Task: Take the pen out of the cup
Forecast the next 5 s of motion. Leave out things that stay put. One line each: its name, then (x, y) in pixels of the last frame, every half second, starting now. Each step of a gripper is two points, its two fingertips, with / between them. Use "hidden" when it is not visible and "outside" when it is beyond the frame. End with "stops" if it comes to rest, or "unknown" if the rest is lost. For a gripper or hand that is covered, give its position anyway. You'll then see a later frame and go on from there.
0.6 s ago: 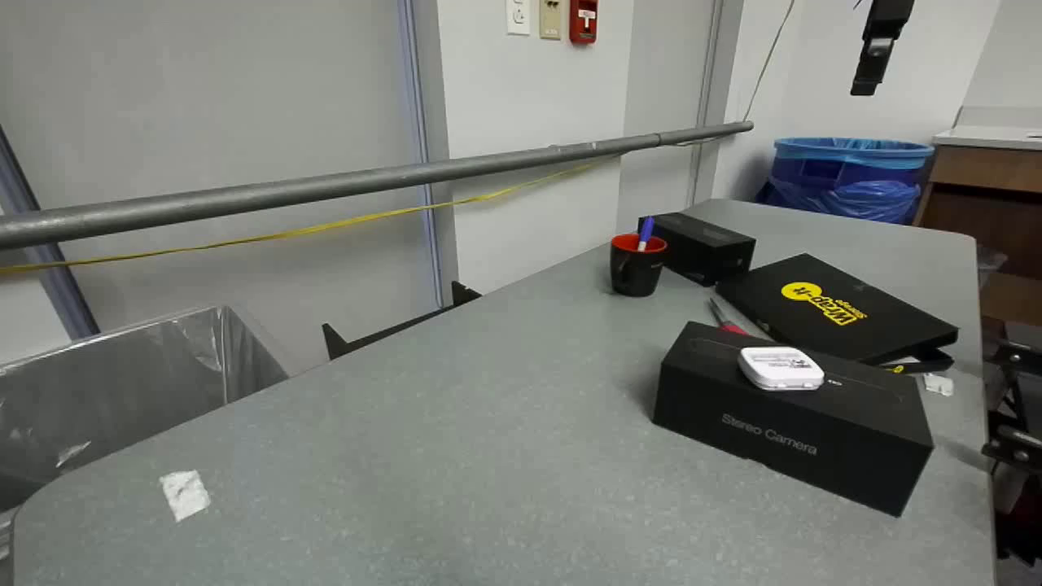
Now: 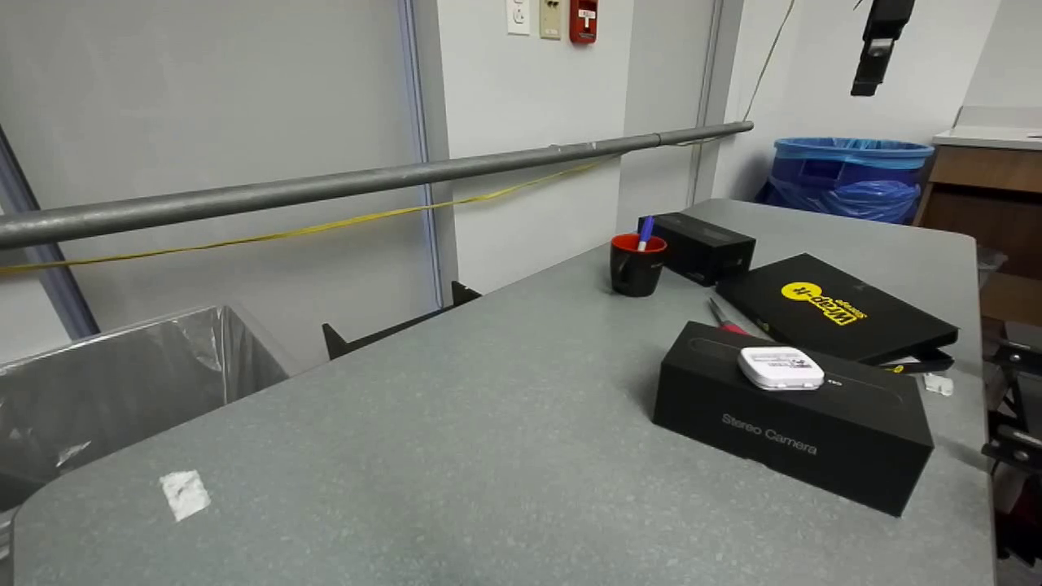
black robot gripper: (856, 94)/(868, 94) (790, 109)/(809, 108) (728, 125)/(755, 124) (696, 151)/(731, 148) (664, 177)/(707, 173) (641, 197)/(689, 192) (639, 206)/(687, 201) (634, 218)/(678, 214) (637, 220)/(667, 217) (640, 222)/(656, 220) (638, 233)/(647, 230)

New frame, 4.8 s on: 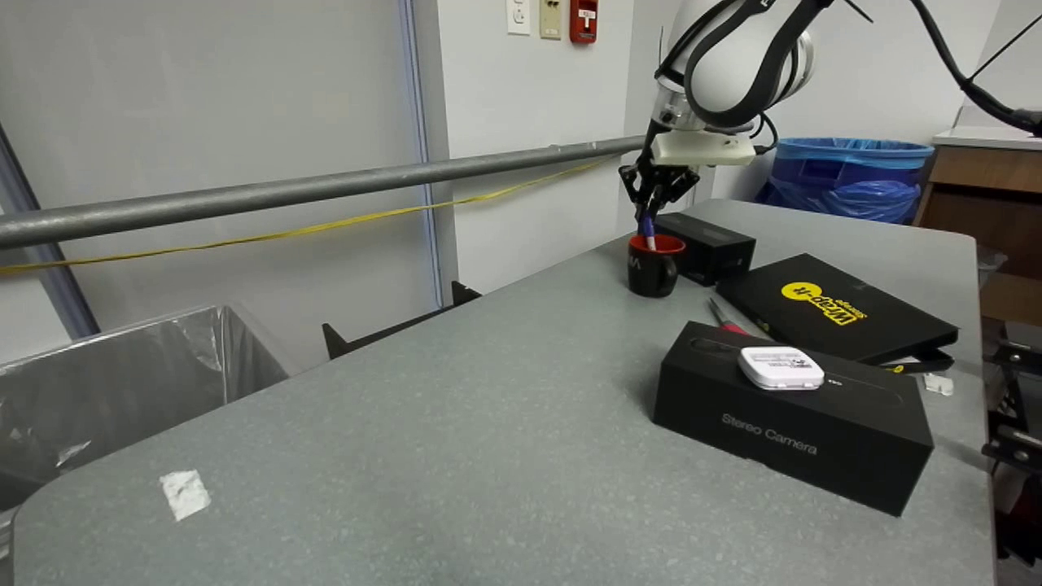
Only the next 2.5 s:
blue-capped marker pen: (653, 251) (652, 273) (651, 296) (647, 319) (637, 337) (637, 337)
black robot gripper: (641, 223)/(650, 221) (632, 247)/(644, 243) (622, 272)/(638, 264) (609, 294)/(629, 284) (587, 298)/(611, 283) (570, 280)/(609, 259)

